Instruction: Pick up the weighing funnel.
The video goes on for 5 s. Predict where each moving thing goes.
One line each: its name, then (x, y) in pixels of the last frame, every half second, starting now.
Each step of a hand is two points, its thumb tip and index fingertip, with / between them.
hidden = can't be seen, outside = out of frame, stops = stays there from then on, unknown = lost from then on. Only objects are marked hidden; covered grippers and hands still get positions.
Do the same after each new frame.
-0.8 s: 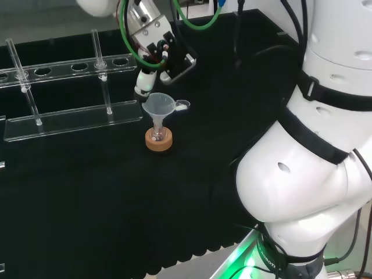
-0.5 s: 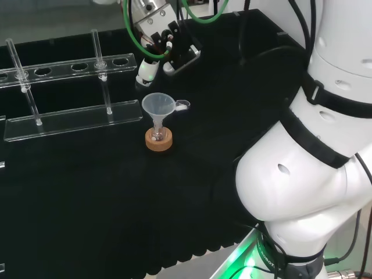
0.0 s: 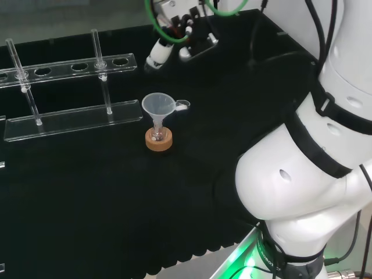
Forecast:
white five-fingered robot hand: (148, 69)/(154, 33) (162, 58)/(167, 23) (169, 61)/(171, 28) (175, 65)/(173, 34) (178, 77)/(175, 45) (179, 94)/(176, 65) (178, 105)/(175, 80) (179, 111)/(175, 89) (179, 113)/(176, 94) (178, 114)/(176, 97) (178, 114)/(177, 99)

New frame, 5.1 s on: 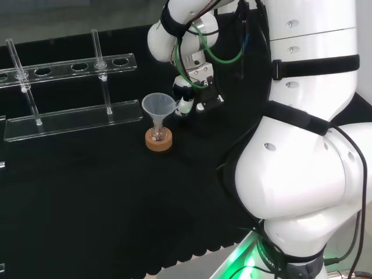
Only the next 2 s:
small glass weighing funnel: (176, 106) (176, 106) (176, 106) (177, 99) (179, 86)
white five-fingered robot hand: (178, 115)/(177, 100) (177, 116)/(177, 102) (177, 116)/(177, 103) (178, 108)/(178, 96) (181, 95)/(181, 82)

